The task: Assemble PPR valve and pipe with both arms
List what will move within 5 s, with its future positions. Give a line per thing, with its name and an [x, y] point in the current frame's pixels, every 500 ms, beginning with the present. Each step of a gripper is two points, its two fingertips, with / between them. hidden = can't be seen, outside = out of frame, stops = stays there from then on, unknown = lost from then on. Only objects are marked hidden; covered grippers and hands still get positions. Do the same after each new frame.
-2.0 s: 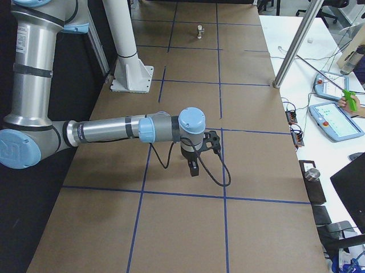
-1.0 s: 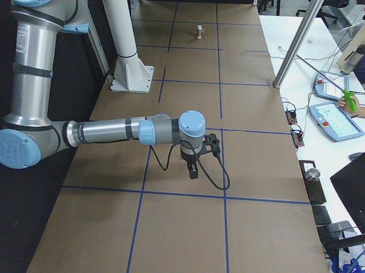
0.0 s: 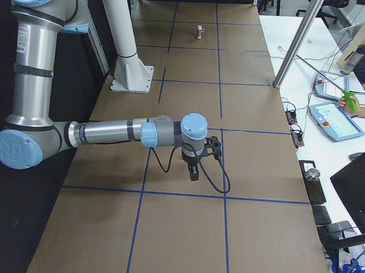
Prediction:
white and brass PPR valve: [200, 32] [200, 32] [200, 32] [200, 32] [200, 32] [200, 32] [201, 32] [202, 32] [202, 45] [203, 61] [203, 76]
robot's left gripper: outside [198, 2]/[198, 6] [201, 14]/[201, 19] [200, 23]/[201, 28] [199, 25]/[200, 31] [198, 28]/[199, 32] [198, 30]/[198, 32] [201, 29]/[201, 31] [200, 44]/[200, 47] [202, 64]/[203, 67] [202, 72]/[202, 75]

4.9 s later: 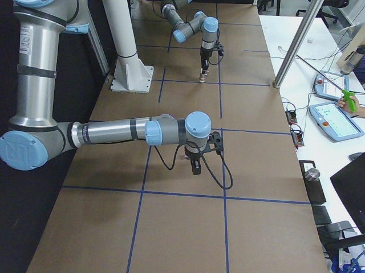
robot's left gripper: [202, 71]/[203, 74] [201, 72]/[201, 75] [200, 73]/[200, 76] [200, 72]/[200, 76] [199, 69]/[201, 75] [197, 57]/[198, 62] [196, 50]/[197, 54] stops
robot's right gripper: [191, 152]/[195, 170] [191, 152]/[195, 170] [191, 152]/[195, 170] [191, 151]/[195, 170] [192, 148]/[197, 166] [196, 134]/[199, 150] [193, 140]/[196, 154] [190, 147]/[191, 161] [188, 149]/[190, 163] [189, 153]/[189, 159] [190, 141]/[191, 146]

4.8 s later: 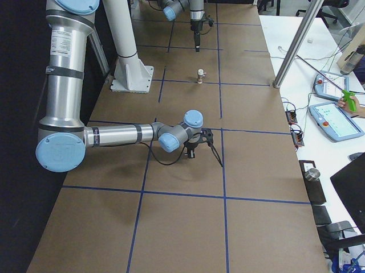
small metal pipe fitting: [189, 155] hidden hidden [197, 62] [198, 63] [199, 65] [200, 66] stops
robot's right gripper: [189, 152]/[190, 156] [193, 119]/[193, 123] [196, 79]/[194, 83] [199, 61]/[197, 64] [203, 61]/[201, 64] [203, 63]/[202, 65] [203, 66]/[201, 68] [202, 67]/[200, 70] stops

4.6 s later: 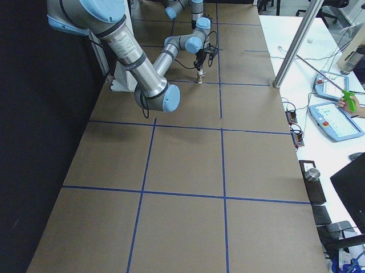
robot's left gripper: [197, 43]/[196, 49] [196, 43]/[196, 49] [196, 43]/[196, 49] [196, 43]/[196, 49] [197, 42]/[196, 47] [198, 35]/[195, 41] [198, 22]/[195, 28] [200, 9]/[195, 14] outside/[196, 3] outside/[192, 1] outside/[191, 0]
robot's right gripper: [200, 68]/[198, 70] [200, 68]/[198, 71] [201, 67]/[197, 72] [201, 66]/[197, 72] [201, 59]/[195, 68] [197, 70]/[192, 81] [197, 90]/[194, 101] [195, 110]/[194, 123] [187, 139]/[188, 156] [182, 163]/[184, 182] [180, 166]/[183, 186]

